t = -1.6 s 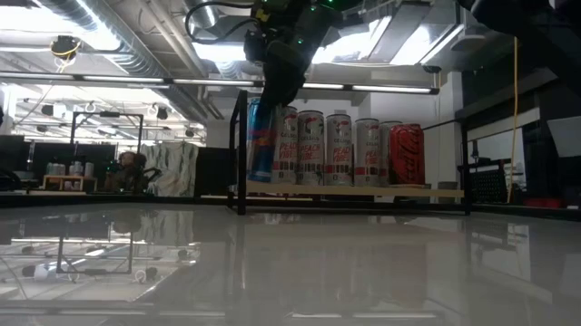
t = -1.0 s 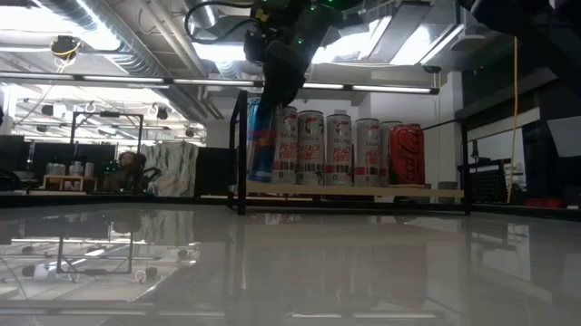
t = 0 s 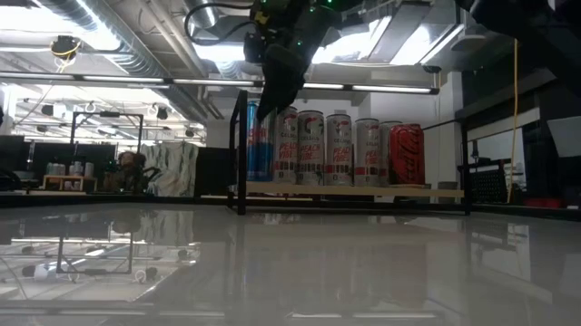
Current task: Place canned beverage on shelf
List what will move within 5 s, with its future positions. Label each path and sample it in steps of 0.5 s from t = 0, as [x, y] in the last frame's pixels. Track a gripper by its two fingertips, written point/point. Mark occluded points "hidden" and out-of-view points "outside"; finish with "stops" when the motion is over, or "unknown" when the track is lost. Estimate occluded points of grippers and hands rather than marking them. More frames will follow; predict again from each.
robot's right gripper: [258, 118]/[261, 125] [252, 115]/[266, 127] [250, 113]/[268, 128] [254, 115]/[265, 125] [269, 117]/[268, 124] [275, 114]/[273, 121] [272, 109]/[269, 115] [277, 113]/[272, 120] stops

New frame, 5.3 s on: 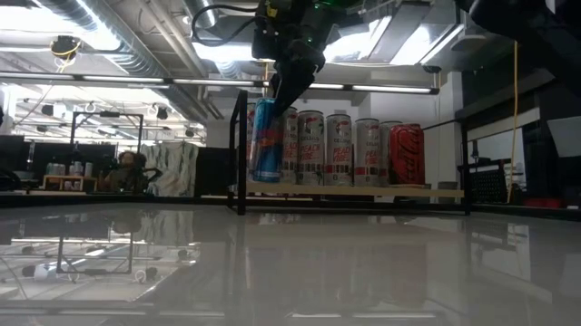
robot's right gripper: [274, 116]/[269, 121] [273, 113]/[267, 121] [276, 106]/[269, 114] [295, 72]/[289, 81] [314, 46]/[304, 65] [323, 22]/[304, 45] [324, 17]/[303, 41] stops

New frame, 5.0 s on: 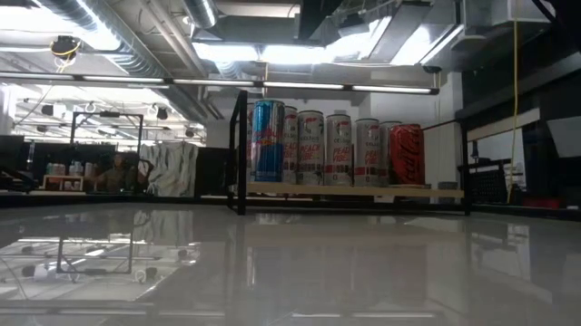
red Coca-Cola can with white lettering: hidden hidden hidden hidden hidden [88, 23] [209, 80] [155, 125] [109, 156] [99, 158] [100, 157]
robot's left gripper: outside outside outside outside outside outside [211, 79]/[193, 51] [182, 113]/[138, 98] [131, 150]/[69, 132] [130, 154]/[64, 136] [125, 153]/[60, 133]
robot's right gripper: [323, 17]/[303, 41] [323, 17]/[303, 41] [324, 17]/[303, 42] [331, 20]/[308, 44] [331, 20]/[309, 44] outside/[333, 6] outside outside outside stops

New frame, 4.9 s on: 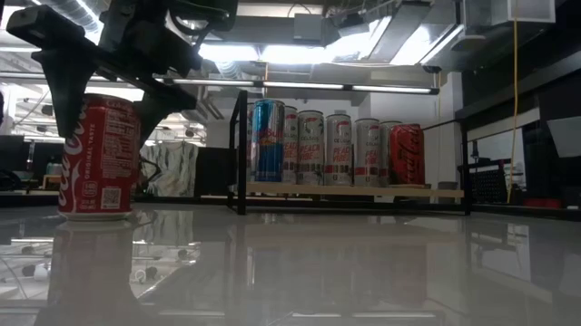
robot's left gripper: [129, 154]/[65, 136] [123, 153]/[57, 131] [139, 154]/[74, 133] [141, 155]/[72, 131] [156, 120]/[90, 91] [134, 40]/outside [105, 0]/outside outside stops
robot's right gripper: outside outside outside outside outside outside outside outside/[144, 36] [85, 46]/[147, 78] [77, 83]/[141, 107] [76, 112]/[141, 129]

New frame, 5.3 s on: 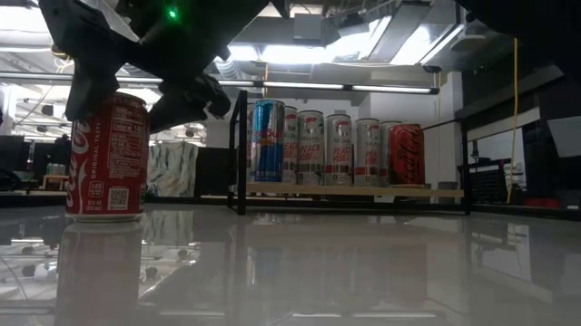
red Coca-Cola can with white lettering: [108, 156] [107, 157] [135, 123] [226, 68] [330, 11] [362, 29] [377, 66] [371, 104] [365, 141] [365, 150] [367, 151]
robot's left gripper: outside outside outside outside outside outside outside [206, 1]/outside stops
robot's right gripper: [74, 115]/[139, 132] [80, 121]/[134, 135] [108, 86]/[156, 106] outside/[208, 22] outside outside [373, 35]/[367, 53] [364, 105]/[358, 115] [354, 122]/[350, 129] [354, 129]/[350, 135] [358, 132]/[354, 138]

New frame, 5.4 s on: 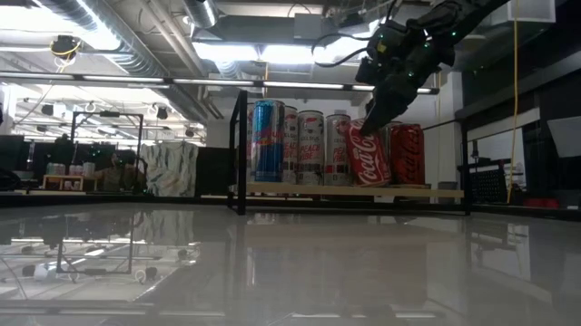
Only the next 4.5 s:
robot's right gripper: [359, 134]/[355, 139] [359, 134]/[355, 139] [359, 134]/[355, 139] [358, 137]/[359, 142] [355, 139]/[363, 141] [355, 140]/[367, 143] [355, 140]/[367, 143] [355, 140]/[367, 143] [355, 141]/[369, 145] [348, 128]/[362, 133]

